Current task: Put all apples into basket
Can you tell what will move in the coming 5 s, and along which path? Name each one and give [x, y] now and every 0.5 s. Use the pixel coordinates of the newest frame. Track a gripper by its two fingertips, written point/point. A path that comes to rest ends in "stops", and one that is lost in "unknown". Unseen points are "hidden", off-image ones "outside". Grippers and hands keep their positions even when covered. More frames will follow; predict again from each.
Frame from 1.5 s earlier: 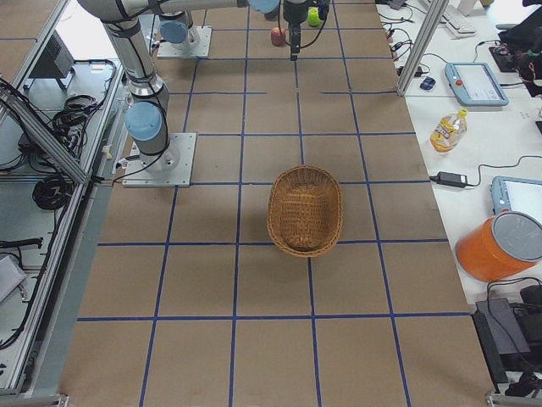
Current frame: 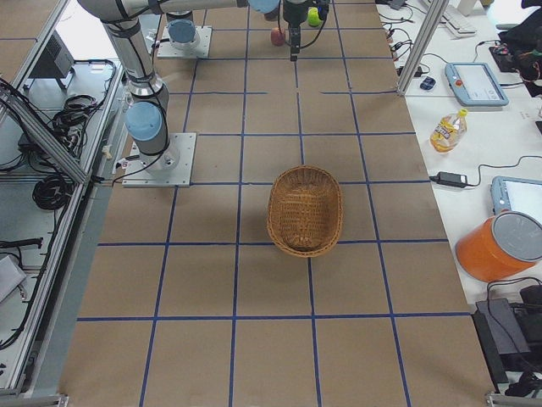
red-yellow apple: [278, 36] [278, 36] [278, 36] [280, 38] [285, 42] [291, 63] [295, 81] [297, 87] stops
robot's left gripper: outside [276, 12]/[277, 21] [275, 26]/[276, 35] [276, 31]/[277, 39] [282, 37]/[284, 44] [289, 60]/[293, 66] [291, 76]/[294, 83] [298, 67]/[302, 75] [305, 30]/[307, 38] [294, 4]/[297, 13] outside/[288, 6]
robot's right gripper: [292, 44]/[293, 60] [292, 45]/[294, 61] [293, 44]/[294, 61] [292, 44]/[294, 60] [292, 43]/[294, 60] [292, 43]/[294, 60] [292, 43]/[294, 60] [292, 44]/[294, 60] [303, 47]/[302, 63] [306, 63]/[305, 76] [303, 76]/[302, 89]

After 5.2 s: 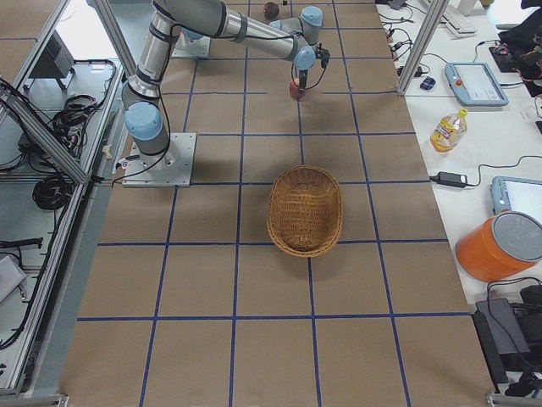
red-yellow apple: [297, 87] [300, 87] [305, 92] [316, 129] [313, 199] [314, 212] [316, 223] [317, 228] stops
dark red apple: [271, 11] [271, 11] [271, 11] [273, 11] [285, 10] [295, 37] [305, 64] [308, 80] [307, 86] stops
robot's left gripper: outside/[284, 6] [273, 3]/[276, 11] [269, 7]/[271, 16] [269, 8]/[271, 15] [282, 7]/[282, 14] [299, 32]/[302, 38] [306, 63]/[310, 69] [303, 77]/[307, 85] [307, 58]/[312, 66] [310, 16]/[313, 22] outside
robot's right gripper: [301, 80]/[300, 93] [300, 83]/[300, 94] [307, 84]/[308, 96] [319, 125]/[321, 141] [314, 191]/[320, 211] [310, 219]/[317, 241] [309, 199]/[318, 223] [314, 135]/[320, 157] [314, 97]/[315, 115] [313, 82]/[314, 98] [311, 71]/[311, 86]

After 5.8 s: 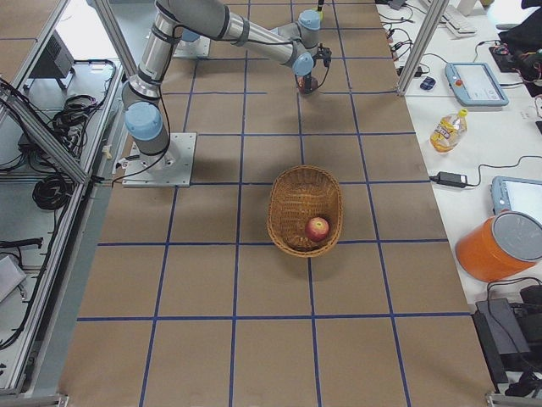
dark red apple: [307, 85] [311, 94] [314, 108] [304, 164] [303, 190] [303, 206] [305, 208] stops
green apple: [315, 16] [315, 16] [316, 16] [319, 18] [321, 43] [321, 70] hidden hidden [306, 86] stops
robot's left gripper: [319, 4]/[318, 12] [316, 10]/[315, 17] [313, 13]/[313, 21] [316, 12]/[317, 19] [323, 33]/[326, 41] [315, 68]/[319, 78] [303, 81]/[307, 91] [308, 66]/[313, 77] [311, 20]/[316, 29] outside outside
robot's right gripper: [305, 78]/[306, 92] [307, 78]/[308, 90] [311, 104]/[313, 117] [299, 159]/[304, 176] [297, 185]/[303, 204] [298, 185]/[305, 207] [298, 158]/[307, 179] [301, 115]/[308, 133] [309, 85]/[310, 101] [307, 72]/[305, 86] [305, 72]/[304, 85]

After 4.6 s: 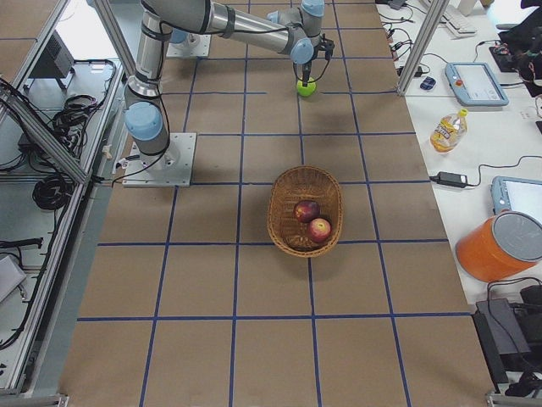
green apple: [306, 86] [306, 86] [306, 86] [307, 85] [306, 103] [300, 141] [301, 171] [310, 185] stops
robot's right gripper: [306, 71]/[305, 86] [305, 73]/[304, 86] [307, 77]/[306, 91] [307, 79]/[307, 91] [312, 83]/[313, 96] [307, 122]/[313, 138] [297, 164]/[303, 184] [298, 167]/[304, 189] [291, 130]/[296, 151] [277, 74]/[278, 92] [282, 57]/[283, 74]

